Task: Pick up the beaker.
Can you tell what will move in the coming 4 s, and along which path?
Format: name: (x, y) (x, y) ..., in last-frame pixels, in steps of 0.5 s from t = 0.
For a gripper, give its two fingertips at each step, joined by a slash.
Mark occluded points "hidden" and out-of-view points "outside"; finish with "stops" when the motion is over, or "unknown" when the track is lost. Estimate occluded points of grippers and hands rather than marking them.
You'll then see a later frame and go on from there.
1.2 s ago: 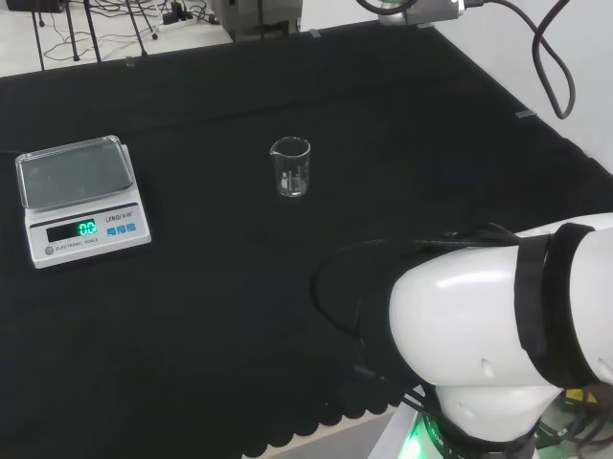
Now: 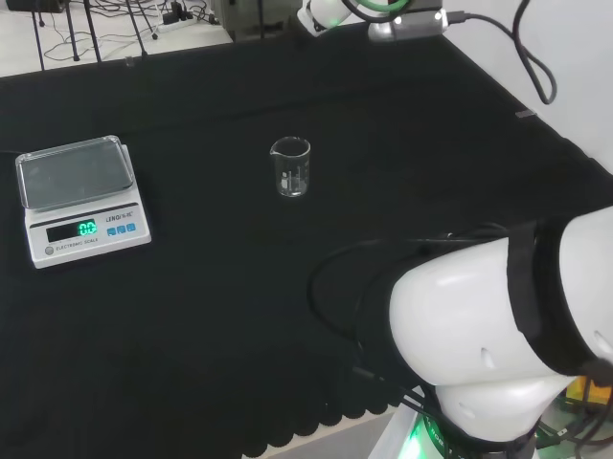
robot gripper: (298, 38)/(295, 0) (287, 71)/(283, 16) (276, 103)/(272, 33) (270, 129)/(268, 56) (270, 151)/(270, 85) (274, 164)/(275, 103) (280, 171)/(282, 114) (283, 177)/(281, 124) (286, 184)/(279, 135)

